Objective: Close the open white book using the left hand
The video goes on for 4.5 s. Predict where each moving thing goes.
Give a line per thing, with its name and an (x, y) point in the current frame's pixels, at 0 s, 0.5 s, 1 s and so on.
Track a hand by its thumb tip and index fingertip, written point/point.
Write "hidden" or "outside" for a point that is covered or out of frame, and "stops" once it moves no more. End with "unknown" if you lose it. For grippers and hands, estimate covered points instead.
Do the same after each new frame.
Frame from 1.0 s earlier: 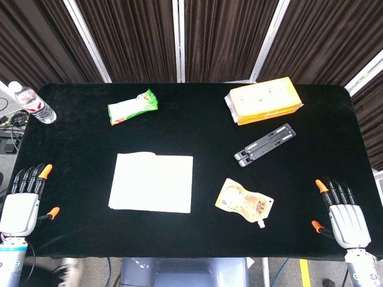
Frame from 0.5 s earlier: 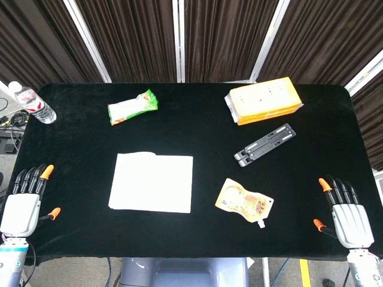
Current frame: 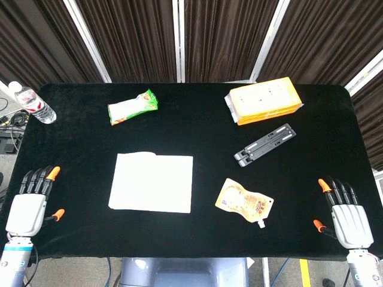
white book: (151, 182) (151, 182) (151, 182) (153, 181) (154, 181) (154, 181) (154, 179) (163, 178) (172, 180) (172, 181)
left robot hand: (63, 210)/(58, 167) (89, 212)/(95, 173) (113, 210)/(121, 177) (119, 208)/(129, 177) (121, 208)/(132, 177) (122, 208)/(133, 176) (122, 203)/(133, 172) (134, 199)/(146, 168) (132, 194)/(142, 166) (114, 194)/(121, 163)

